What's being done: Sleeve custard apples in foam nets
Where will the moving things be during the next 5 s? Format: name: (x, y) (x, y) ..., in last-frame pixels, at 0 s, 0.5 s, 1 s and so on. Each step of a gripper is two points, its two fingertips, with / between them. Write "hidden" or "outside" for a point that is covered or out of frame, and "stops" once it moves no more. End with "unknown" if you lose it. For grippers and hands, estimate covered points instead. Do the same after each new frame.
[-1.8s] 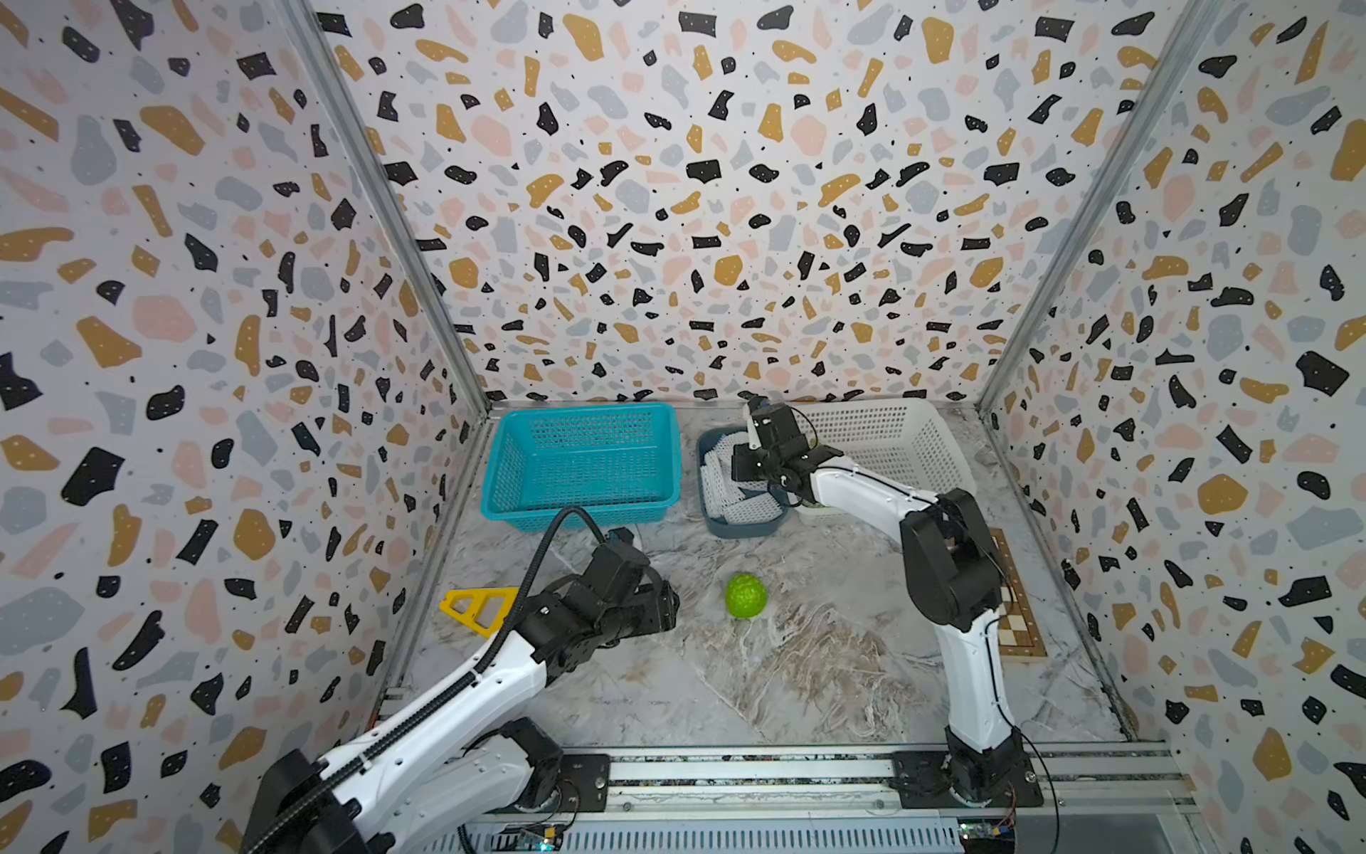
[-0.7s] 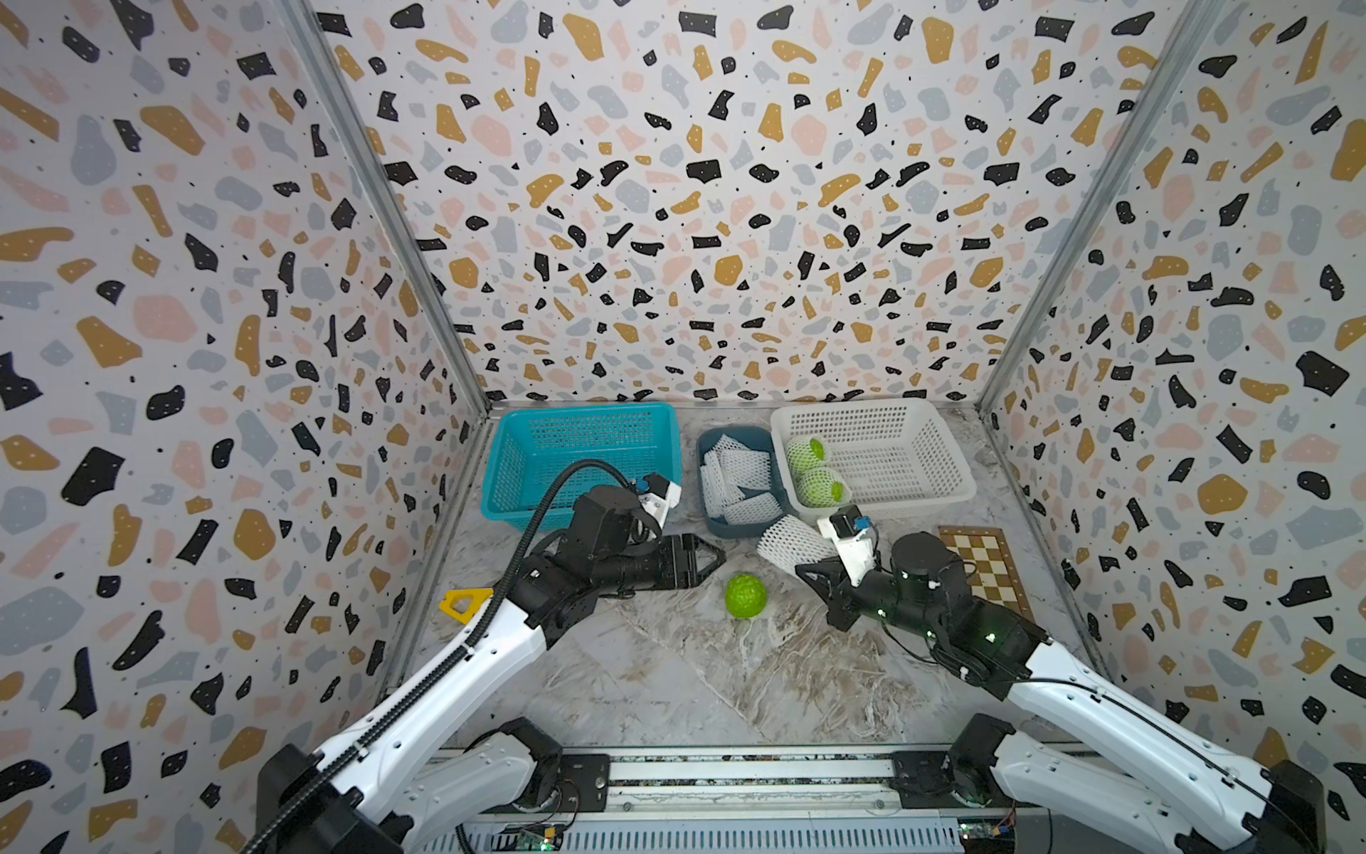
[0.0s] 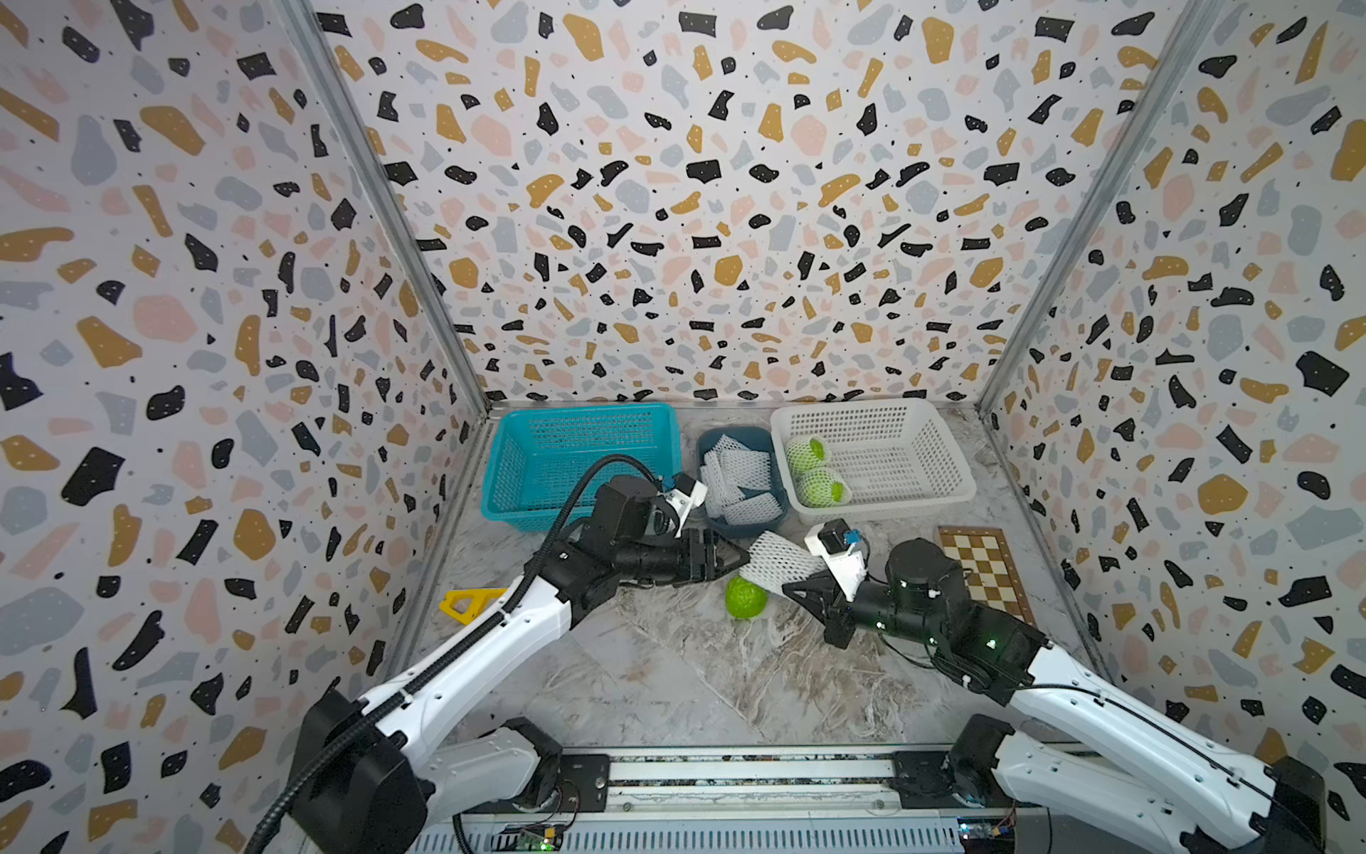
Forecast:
white foam net: (779, 564) (775, 566) (771, 568) (767, 570) (766, 568) (759, 568) (757, 537) (788, 512) stops
left gripper: (749, 553)/(747, 562) (752, 554)/(749, 562) (755, 554)/(752, 562) (756, 556)/(753, 563) (754, 563)/(752, 569) (752, 560)/(749, 566) (748, 529)/(746, 536) (775, 506)/(771, 512) stops
right gripper: (781, 585)/(788, 594) (778, 588)/(785, 596) (775, 591)/(781, 598) (773, 591)/(779, 599) (775, 582)/(779, 590) (802, 560)/(779, 587) (858, 520)/(827, 533) (828, 523)/(800, 540) (815, 521)/(794, 538) (815, 529)/(781, 549) (827, 523)/(803, 543)

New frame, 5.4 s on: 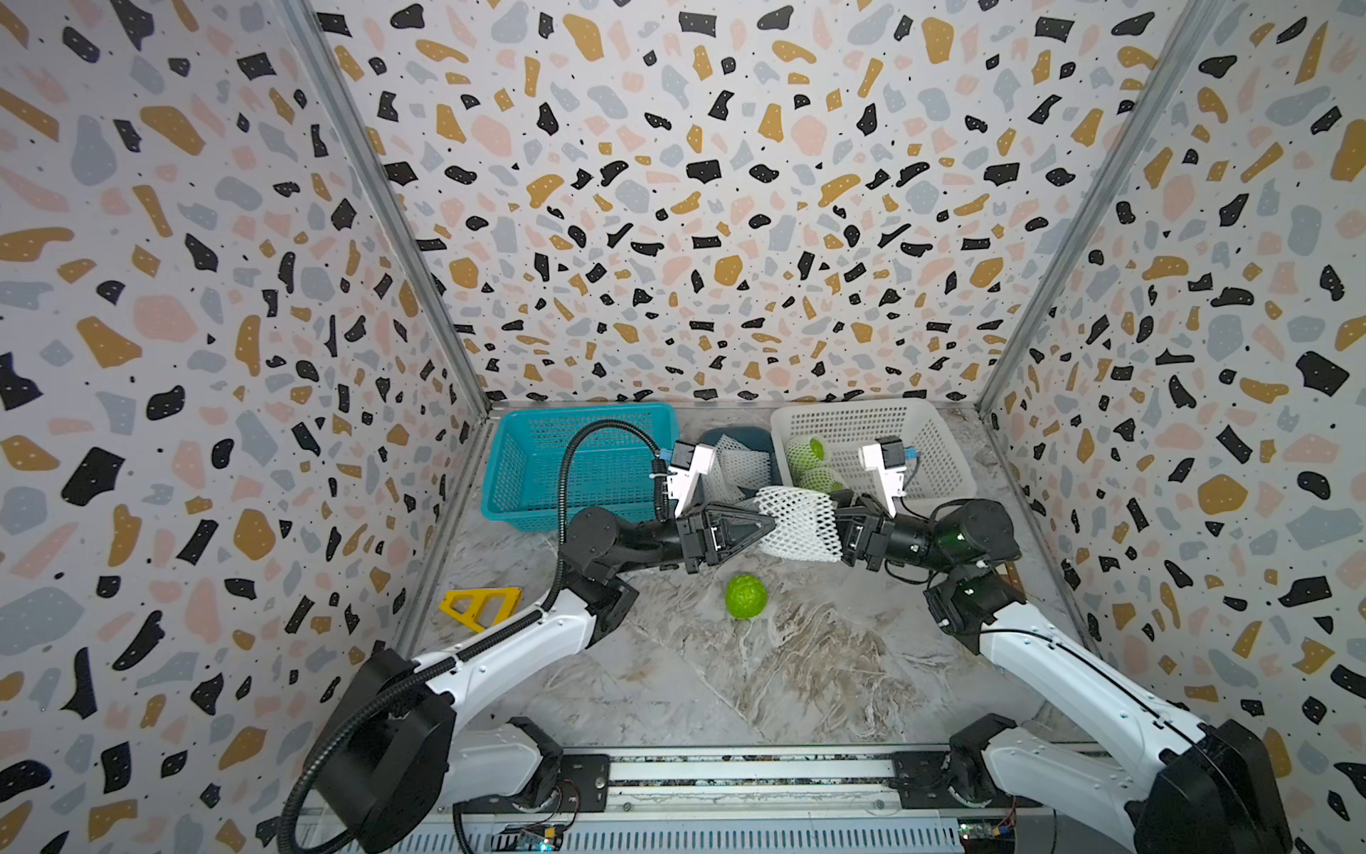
white foam net: (798, 523) (779, 549) (776, 550) (776, 547) (773, 547) (774, 533) (770, 528) (762, 536) (758, 544) (751, 562) (749, 568)
left gripper: (777, 519)/(773, 527) (777, 523)/(771, 532) (770, 525)/(763, 535) (760, 525)/(752, 544) (747, 525)/(742, 552) (748, 521)/(745, 535) (741, 522)/(738, 531) (734, 529)/(728, 538) (730, 540)/(724, 549) (732, 547)/(726, 555) (727, 556)/(720, 566)
right gripper: (832, 512)/(824, 536) (805, 525)/(788, 559) (799, 527)/(789, 558) (812, 527)/(795, 556) (821, 529)/(801, 552) (810, 520)/(803, 533) (801, 520)/(799, 527) (794, 527)/(792, 536) (788, 538)/(785, 544) (773, 555)/(771, 564) (773, 562)/(771, 570)

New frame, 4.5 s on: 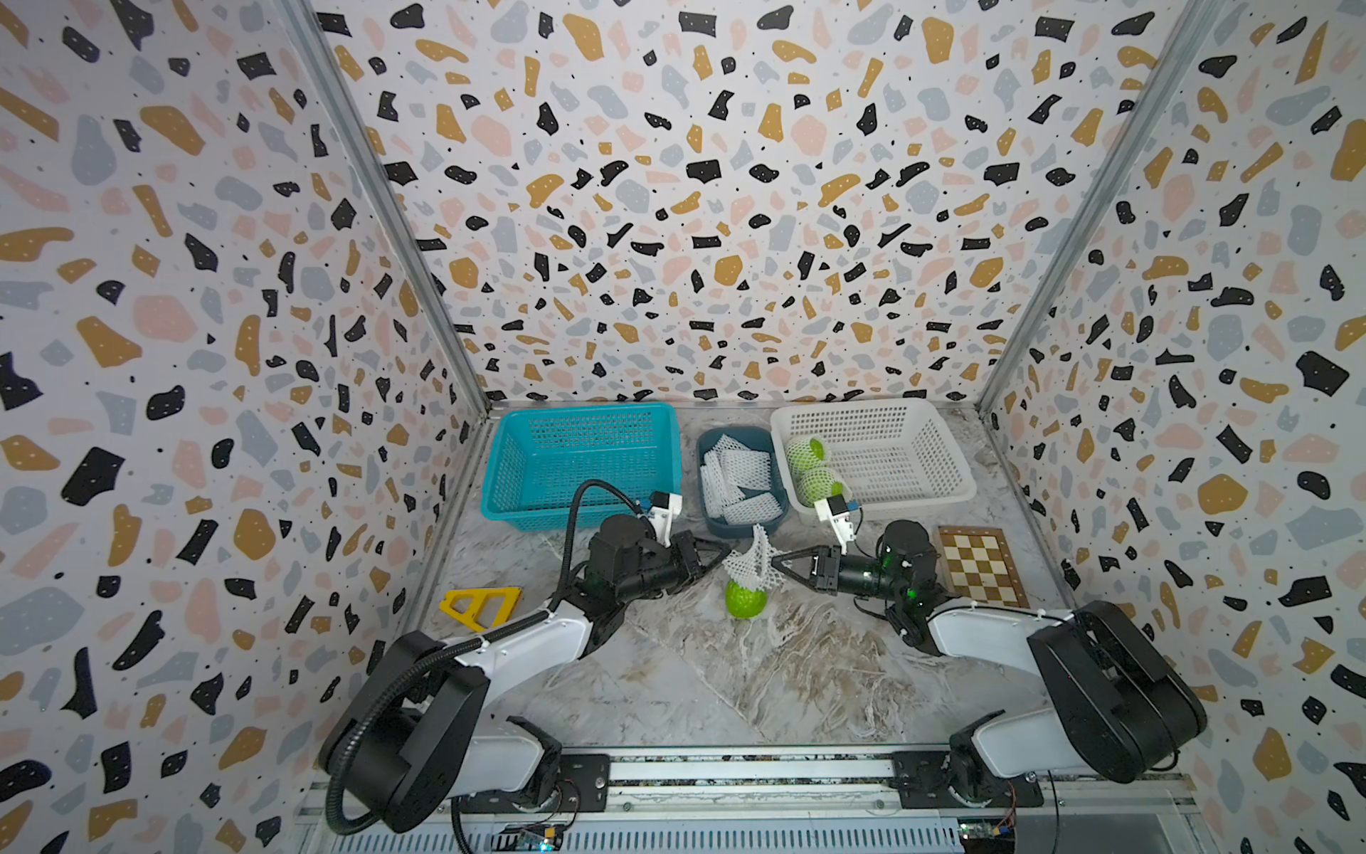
white foam net: (751, 562) (749, 568) (747, 575) (745, 583) (745, 589) (743, 586) (745, 588) (747, 594) stops
left gripper: (732, 547)/(726, 555) (727, 556)/(720, 566) (723, 565)/(717, 575) (722, 572)/(716, 581) (721, 581)/(715, 587) stops
right gripper: (773, 555)/(771, 564) (773, 562)/(771, 570) (773, 570)/(771, 578) (773, 580)/(772, 587) (773, 587)/(773, 594) stops

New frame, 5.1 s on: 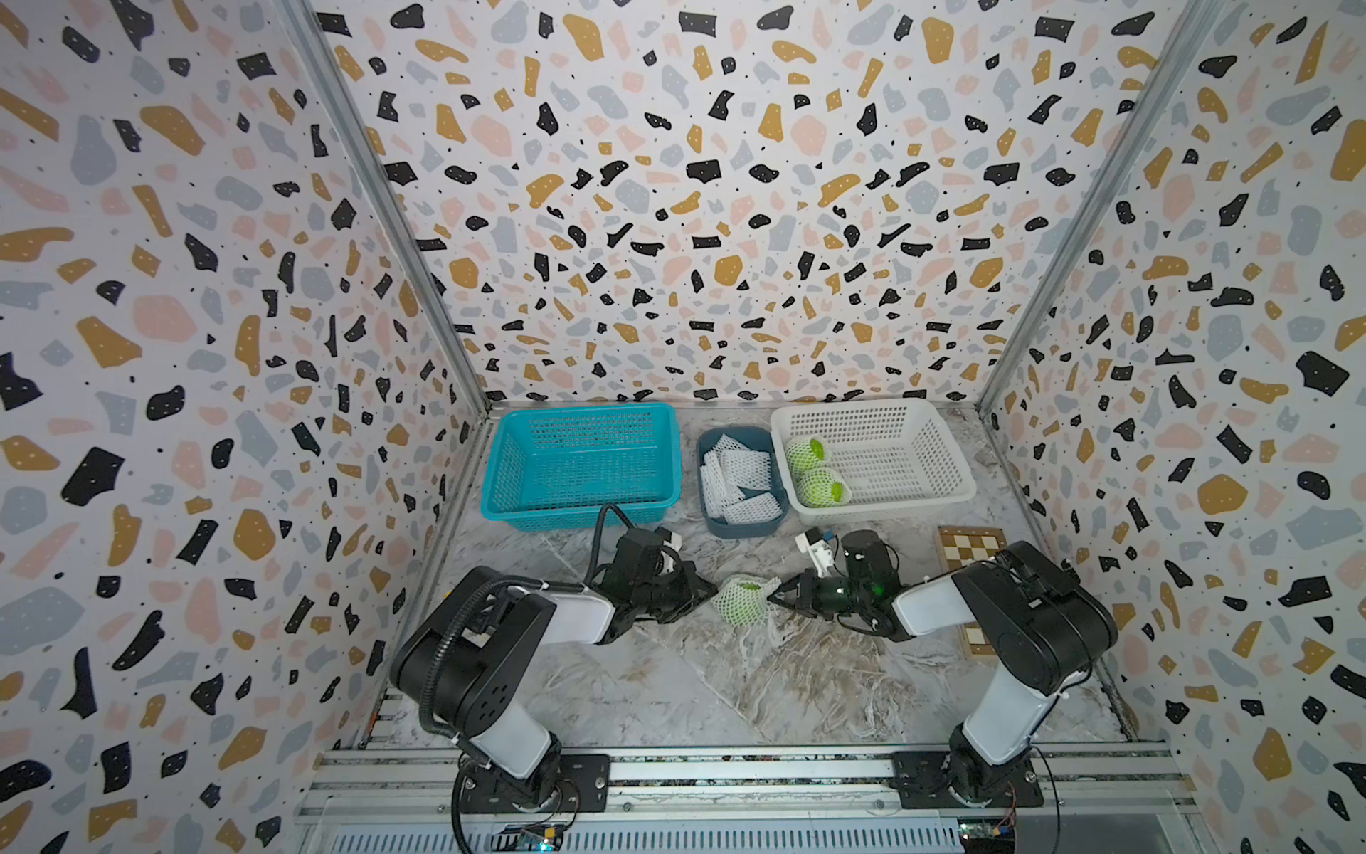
left gripper: (717, 585)/(713, 594) (719, 590)/(715, 600) (721, 596)/(717, 606) (718, 597)/(716, 608) (717, 597)/(714, 608) (716, 593)/(710, 605) (709, 591)/(700, 608) (700, 600)/(689, 621) stops
right gripper: (773, 589)/(766, 598) (774, 590)/(768, 599) (775, 591)/(771, 600) (781, 579)/(777, 588) (783, 573)/(781, 584) (757, 575)/(769, 598) (736, 581)/(756, 608) (728, 589)/(747, 615) (728, 591)/(745, 619) stops

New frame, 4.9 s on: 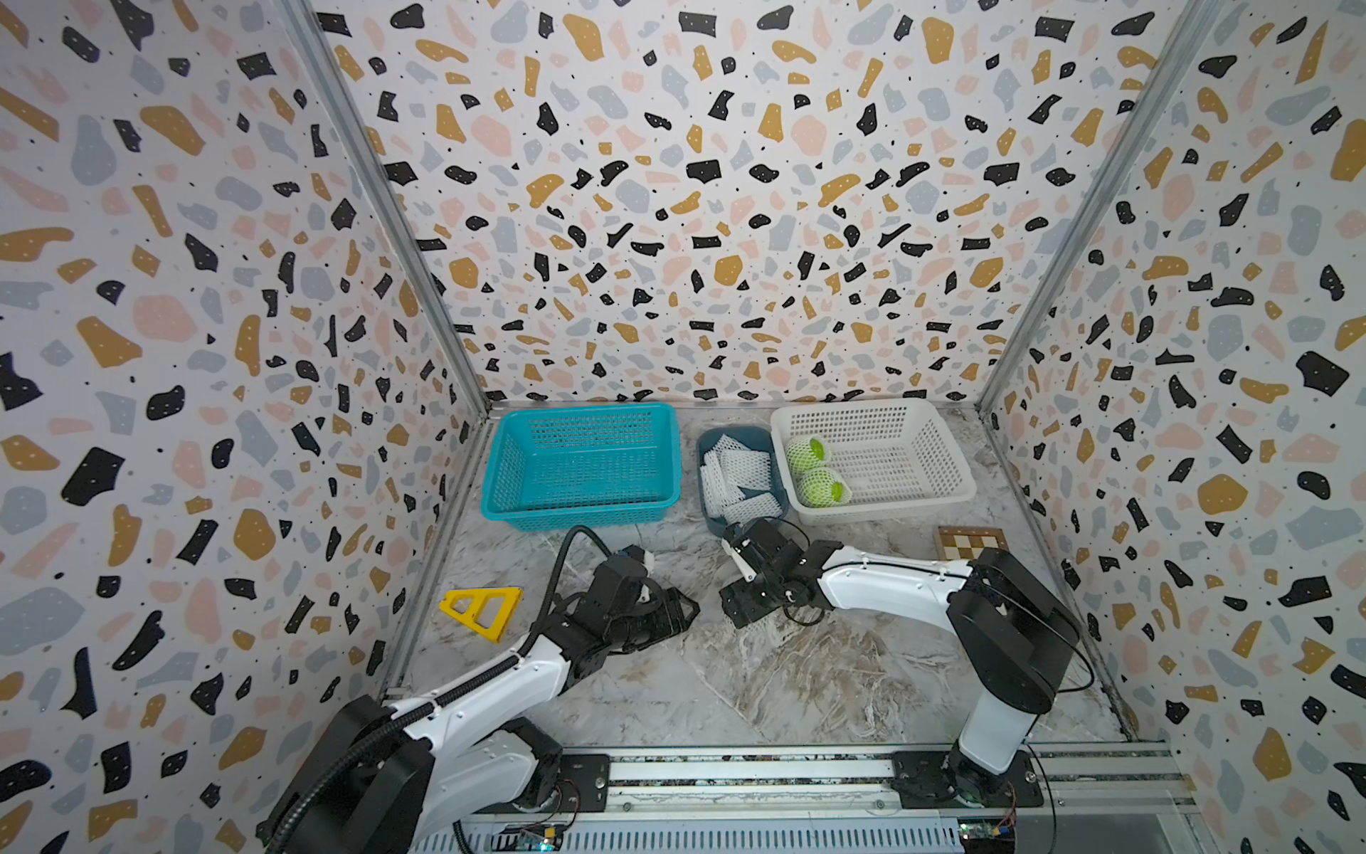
white foam net: hidden hidden hidden hidden (741, 583) (758, 592) (766, 599) (766, 598) (767, 597) (768, 596) (775, 589)
green custard apple: hidden hidden hidden hidden (745, 583) (764, 594) (772, 601) (773, 600) (773, 599) (775, 598) (781, 591)
left gripper: (698, 604)/(687, 626) (698, 604)/(689, 626) (699, 604)/(690, 626) (700, 604)/(691, 624) (692, 582)/(682, 605) (705, 565)/(694, 582) (733, 574)/(728, 584) (744, 575)/(742, 584) stops
right gripper: (721, 598)/(738, 626) (721, 600)/(740, 630) (722, 603)/(742, 633) (724, 604)/(743, 634) (727, 601)/(757, 629) (742, 614)/(786, 609) (747, 622)/(797, 604) (747, 622)/(798, 603) (748, 620)/(799, 601) (749, 619)/(800, 600) (756, 614)/(808, 593)

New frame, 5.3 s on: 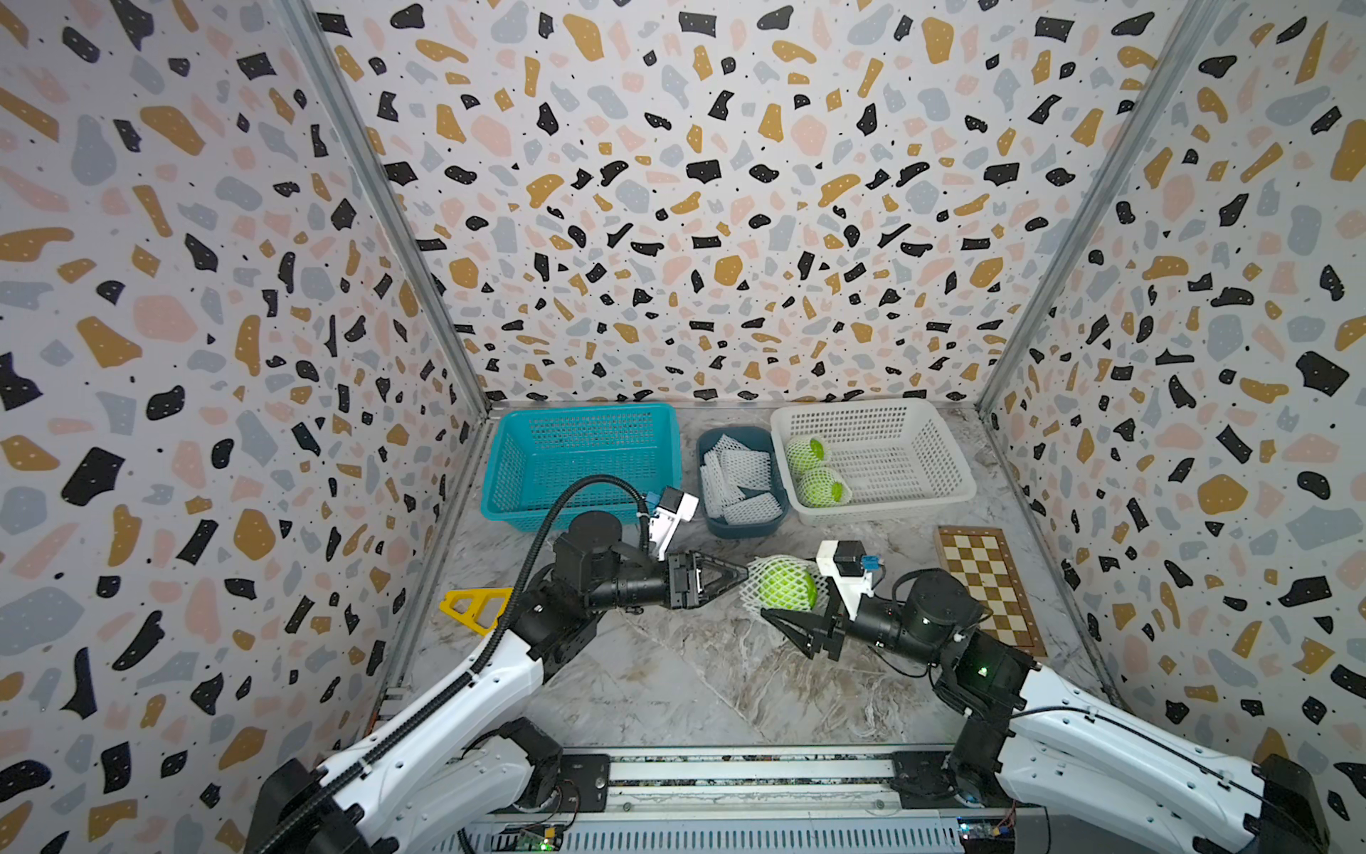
white foam net: (779, 585) (792, 566) hidden hidden hidden (857, 455) stops
green custard apple: (785, 587) (798, 566) hidden hidden hidden (855, 455) stops
left gripper: (749, 568)/(745, 576) (722, 559)/(709, 575) (716, 565)/(705, 582) (713, 568)/(702, 587) (713, 568)/(702, 587) (713, 568)/(702, 587) (698, 556)/(690, 577) (671, 534)/(668, 557) (639, 514)/(642, 540) (599, 517)/(604, 543) (585, 527)/(589, 553)
right gripper: (760, 611)/(813, 589) (786, 558)/(830, 549) (826, 479)/(849, 493) (849, 428)/(859, 454) (844, 433)/(855, 454) (838, 443)/(850, 463) (849, 450)/(857, 471) (871, 465)/(870, 490) (894, 485)/(885, 512) (910, 518)/(900, 542) (903, 525)/(894, 551)

